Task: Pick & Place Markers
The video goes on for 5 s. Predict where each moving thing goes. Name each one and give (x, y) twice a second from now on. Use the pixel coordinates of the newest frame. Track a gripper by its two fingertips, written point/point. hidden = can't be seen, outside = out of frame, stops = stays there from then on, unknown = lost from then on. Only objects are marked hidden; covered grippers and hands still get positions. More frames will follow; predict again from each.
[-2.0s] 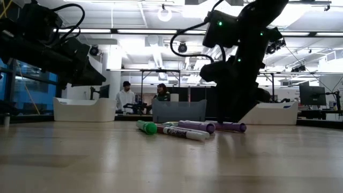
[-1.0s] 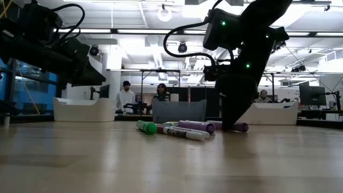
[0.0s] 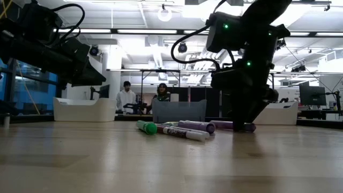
purple highlighter: (233, 126) (233, 126) (229, 116) (216, 95) (197, 81) (184, 73) (183, 78) (187, 89) (190, 95) (189, 95) hidden
robot's right gripper: (244, 139)/(248, 137) (240, 136)/(242, 136) (235, 125)/(237, 124) (222, 98)/(224, 98) (196, 84)/(197, 85) (185, 74)/(186, 75) (186, 86)/(188, 87) (188, 98)/(191, 98) stops

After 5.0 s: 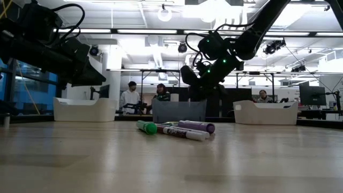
robot's right gripper: (187, 98)/(191, 100) (183, 95)/(186, 96) (185, 71)/(188, 73) (186, 57)/(188, 60) (190, 61)/(192, 63) (200, 105)/(204, 106) (197, 109)/(206, 110) (205, 117)/(214, 118) (207, 131)/(217, 130) (210, 131)/(216, 130) (215, 130)/(218, 130)

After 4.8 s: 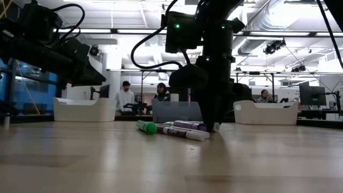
pale yellow highlighter: (200, 126) (207, 120) (200, 85) (177, 78) (178, 78) (176, 85) (177, 91) (181, 96) (186, 101) (186, 103) hidden
robot's right gripper: (212, 131)/(215, 131) (223, 123)/(225, 122) (213, 91)/(216, 91) (183, 85)/(186, 85) (185, 85)/(187, 85) (182, 84)/(184, 84) (184, 101)/(185, 101) (189, 105)/(190, 105) (193, 107)/(194, 107) (192, 107)/(194, 108) (189, 106)/(194, 108)

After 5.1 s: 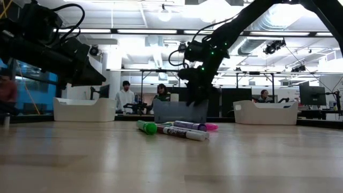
robot's right gripper: (187, 105)/(193, 108) (180, 86)/(185, 89) (189, 78)/(193, 80) (208, 91)/(212, 93) (202, 109)/(208, 109) (199, 109)/(205, 109) (198, 111)/(204, 110) (199, 121)/(205, 120) (199, 126)/(205, 126) (199, 130)/(205, 129) (202, 130)/(203, 130)

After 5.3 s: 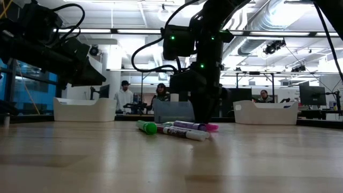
pink pen: (203, 127) (210, 115) (225, 97) (241, 69) (247, 69) (249, 72) (252, 75) (258, 87) hidden hidden hidden
robot's right gripper: (205, 129)/(205, 129) (211, 117)/(211, 116) (226, 100)/(227, 100) (247, 72)/(247, 72) (247, 72)/(248, 72) (243, 69)/(244, 69) (250, 74)/(251, 74) (256, 87)/(258, 87) (255, 108)/(256, 108) (253, 113)/(254, 113) (252, 113)/(256, 113)

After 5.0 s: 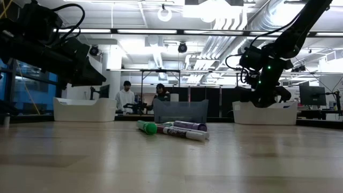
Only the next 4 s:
robot's right gripper: (252, 113)/(256, 113) (250, 106)/(255, 106) (248, 104)/(252, 104) (230, 98)/(233, 99) (223, 94)/(226, 95) (200, 68)/(201, 71) (194, 37)/(194, 42) (183, 17)/(183, 27) (186, 83)/(193, 87)

